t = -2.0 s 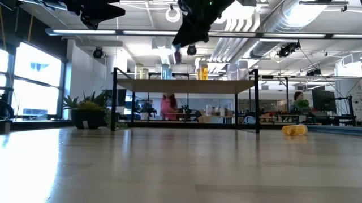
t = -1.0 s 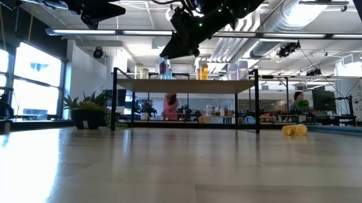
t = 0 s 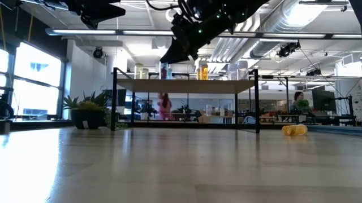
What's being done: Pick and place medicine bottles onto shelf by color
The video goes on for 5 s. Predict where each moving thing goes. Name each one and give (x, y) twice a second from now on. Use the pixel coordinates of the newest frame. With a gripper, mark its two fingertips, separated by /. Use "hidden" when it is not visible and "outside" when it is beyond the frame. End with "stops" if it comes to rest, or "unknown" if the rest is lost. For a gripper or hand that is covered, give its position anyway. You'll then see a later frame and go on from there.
robot's right gripper: (162, 62)/(164, 64) (163, 63)/(165, 64) (163, 62)/(166, 64) (163, 62)/(167, 65) (163, 57)/(167, 60) (182, 32)/(186, 37) (225, 22)/(228, 31) (281, 2)/(278, 15) outside outside (246, 13)/(251, 17)

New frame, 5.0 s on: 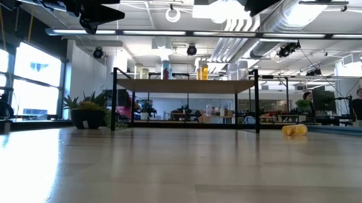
robot's left gripper: (125, 15)/(121, 2) (125, 18)/(121, 5) (125, 18)/(121, 5) (125, 18)/(121, 5) (124, 19)/(120, 6) (124, 19)/(120, 6) (124, 19)/(120, 6) (124, 20)/(120, 8) (124, 20)/(120, 8) (124, 22)/(120, 10) (123, 23)/(119, 11)
robot's right gripper: (246, 13)/(251, 17) (216, 20)/(222, 24) (213, 32)/(219, 36) (208, 19)/(213, 24) (213, 44)/(220, 47) (219, 58)/(225, 60) (221, 60)/(228, 62) (220, 69)/(227, 70) (221, 70)/(229, 71) (225, 71)/(233, 72) (221, 56)/(228, 58)

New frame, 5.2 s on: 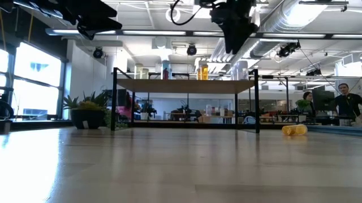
robot's right gripper: (228, 54)/(234, 55) (245, 42)/(249, 44) (255, 26)/(256, 28) (274, 15)/(274, 18) (335, 31)/(332, 37) outside outside outside outside outside outside

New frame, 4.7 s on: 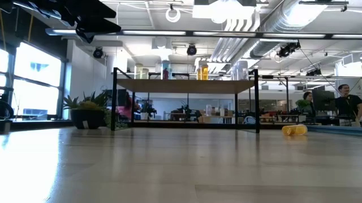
pale yellow medicine bottle: hidden hidden hidden hidden hidden hidden (304, 86) (213, 46) (182, 36) (166, 34) (152, 32)
robot's left gripper: (121, 29)/(117, 17) (121, 29)/(117, 17) (121, 29)/(117, 17) (121, 29)/(117, 17) (121, 29)/(117, 17) (121, 29)/(117, 17) (121, 29)/(117, 17) (121, 28)/(115, 16) (131, 39)/(125, 29) (148, 37)/(140, 25) (158, 33)/(151, 20)
robot's right gripper: outside outside outside outside outside outside (302, 114)/(296, 114) (203, 62)/(204, 65) (169, 58)/(172, 61) (150, 49)/(153, 53) (147, 47)/(150, 51)

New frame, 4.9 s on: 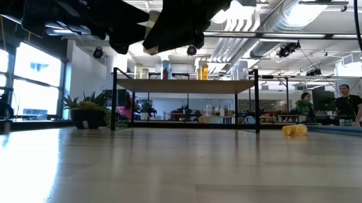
pale yellow medicine bottle: (153, 33) (149, 31) (145, 29) (145, 29) (146, 27) (147, 15) (143, 10) (143, 37) (141, 47) (139, 58) (134, 59)
robot's left gripper: (156, 34)/(150, 21) (158, 28)/(151, 13) (158, 25)/(153, 14) (157, 23)/(154, 16) (157, 22)/(154, 16) (156, 11)/(153, 4) (149, 5)/(148, 0) (147, 32)/(148, 29) (136, 52)/(138, 50) (138, 60)/(141, 58) (136, 56)/(140, 55)
robot's right gripper: (148, 48)/(151, 52) (143, 42)/(146, 46) (141, 43)/(145, 47) (141, 43)/(145, 47) (141, 41)/(147, 48) (150, 10)/(157, 22) outside outside outside outside outside

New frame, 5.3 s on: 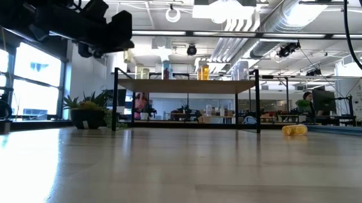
pale yellow medicine bottle: (128, 53) (135, 67) (135, 69) (136, 70) stops
robot's left gripper: (129, 48)/(134, 46) (135, 60)/(141, 59) (135, 63)/(140, 63) (135, 64)/(141, 64) (135, 66)/(141, 66) (136, 66)/(143, 66) (135, 66)/(146, 65) (136, 65)/(147, 64) (134, 60)/(146, 60) (132, 47)/(143, 46) (132, 52)/(144, 52)

